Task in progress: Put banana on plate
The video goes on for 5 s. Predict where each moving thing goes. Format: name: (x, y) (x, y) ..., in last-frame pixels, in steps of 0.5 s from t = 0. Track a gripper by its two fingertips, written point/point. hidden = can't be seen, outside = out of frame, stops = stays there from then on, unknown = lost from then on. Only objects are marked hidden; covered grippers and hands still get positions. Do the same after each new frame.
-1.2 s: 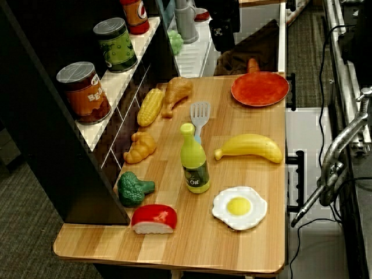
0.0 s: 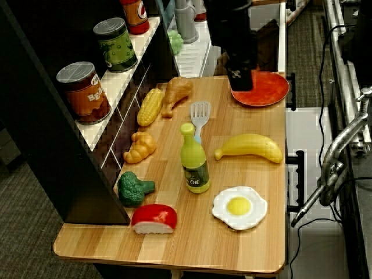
yellow toy banana: (250, 146) (250, 146) (250, 146) (250, 146) (250, 146) (249, 147) (246, 130) (242, 88) (253, 69) (265, 62) (263, 70)
black robot gripper: (242, 90)/(246, 67) (241, 108)/(245, 86) (239, 127)/(244, 104) (240, 141)/(244, 118) (241, 153)/(246, 130) (242, 156)/(246, 136) (240, 140)/(243, 123) (234, 96)/(238, 80) (246, 78)/(249, 62) (259, 69)/(262, 55) (264, 75)/(267, 59)

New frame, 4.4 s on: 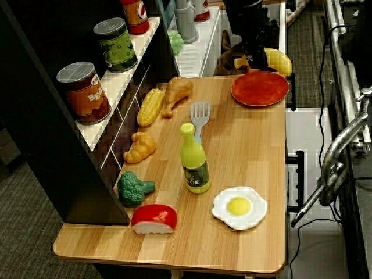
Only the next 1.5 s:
yellow toy banana: (266, 60) (264, 68) (262, 77) (260, 85)
black robot gripper: (259, 68)/(261, 54) (263, 74)/(266, 58) (267, 80)/(271, 62) (271, 85)/(276, 66)

